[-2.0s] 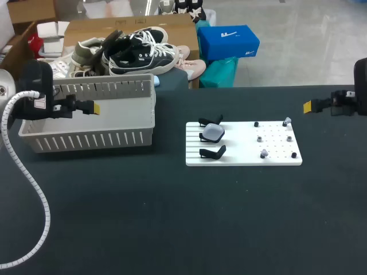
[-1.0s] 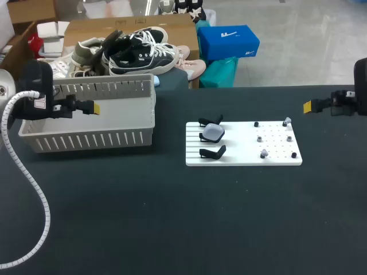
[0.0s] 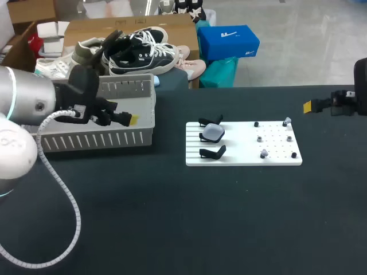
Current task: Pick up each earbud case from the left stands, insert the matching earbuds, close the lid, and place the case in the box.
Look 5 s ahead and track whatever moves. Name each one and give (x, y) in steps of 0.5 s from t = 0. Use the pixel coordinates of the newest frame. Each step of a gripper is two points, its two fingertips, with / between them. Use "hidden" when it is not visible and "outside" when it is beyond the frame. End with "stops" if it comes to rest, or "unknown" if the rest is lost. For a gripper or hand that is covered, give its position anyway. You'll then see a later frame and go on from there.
robot's left gripper: (114, 107)/(134, 119) (148, 108)/(157, 130) (170, 112)/(173, 137) (182, 111)/(185, 136) (191, 116)/(193, 140) (199, 117)/(201, 138) (204, 120)/(207, 141) (206, 121)/(209, 141) (207, 122)/(210, 142) (208, 124)/(211, 143) (208, 125)/(210, 142)

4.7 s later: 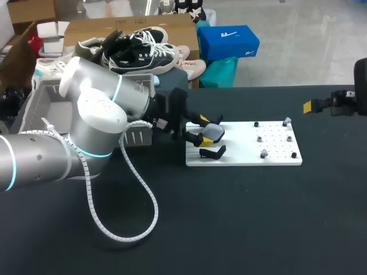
lavender earbud case: (213, 132) (213, 132) (213, 132) (213, 132) (213, 132) (213, 132) (213, 130) (214, 124) (220, 117) (231, 113) (236, 115)
robot's left gripper: (208, 125)/(211, 143) (208, 125)/(210, 141) (208, 127)/(210, 140) (209, 129)/(210, 139) (210, 130)/(211, 139) (210, 131)/(211, 138) (210, 130)/(211, 136) (210, 123)/(210, 129) (216, 117)/(217, 123) (227, 113)/(228, 120) (233, 114)/(233, 121)
robot's right gripper: (306, 109)/(331, 111) (306, 109)/(331, 111) (306, 109)/(331, 111) (306, 109)/(331, 111) (306, 109)/(331, 111) (306, 109)/(331, 111) (306, 109)/(331, 111) (306, 109)/(331, 111) (288, 112)/(312, 109) (260, 123)/(282, 118) (248, 123)/(267, 119)

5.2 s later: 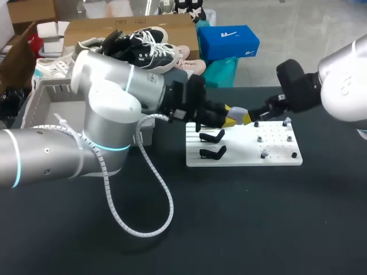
lavender earbud case: (237, 116) (238, 117) (238, 113) (238, 110) (243, 108) stops
robot's left gripper: (234, 115)/(234, 122) (236, 116)/(236, 124) (236, 120)/(236, 127) (235, 113)/(236, 120) (240, 110)/(241, 118) stops
robot's right gripper: (245, 122)/(264, 117) (244, 120)/(262, 117) (246, 114)/(264, 111) (265, 112)/(285, 107) (278, 117)/(300, 113) (285, 119)/(307, 115) (291, 117)/(313, 106) (286, 123)/(308, 108) (281, 127)/(301, 113) (280, 125)/(299, 115) (281, 128)/(296, 121)

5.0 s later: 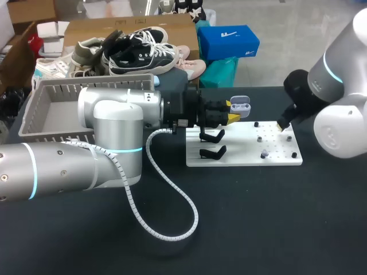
lavender earbud: hidden hidden hidden hidden hidden hidden hidden hidden hidden (280, 111) (257, 98)
robot's right gripper: (281, 128)/(296, 121) (282, 126)/(294, 120) (284, 125)/(294, 120) (286, 123)/(290, 121) (286, 120)/(290, 118) (280, 128)/(284, 125) (280, 130)/(285, 127) (280, 130)/(285, 128) (286, 125)/(292, 124) (279, 112)/(285, 114) (252, 99)/(258, 101)

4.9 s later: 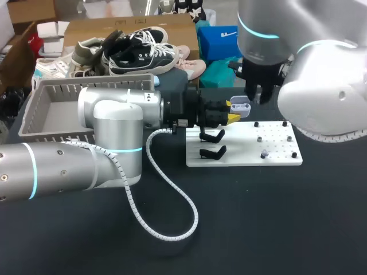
lavender earbud: (258, 99) (250, 98) (244, 98) (245, 99) (246, 101) (246, 102) (246, 102) (244, 105) (244, 106) hidden hidden
robot's right gripper: (256, 100)/(262, 102) (246, 97)/(252, 99) (244, 98)/(249, 100) (245, 102)/(250, 104) (244, 103)/(250, 104) (245, 102)/(250, 104) (245, 103)/(250, 105) (244, 104)/(249, 106) (243, 106)/(248, 108) (244, 108)/(255, 112) (253, 134)/(266, 138)

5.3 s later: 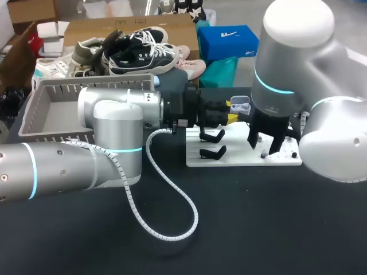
robot's right gripper: (257, 147)/(271, 151) (256, 152)/(268, 156) (259, 153)/(273, 157) (262, 155)/(274, 159) (263, 156)/(271, 159) (261, 157)/(271, 160) (263, 157)/(269, 159) (262, 155)/(273, 159) (265, 154)/(273, 158) (265, 155)/(270, 157) (265, 150)/(271, 153)

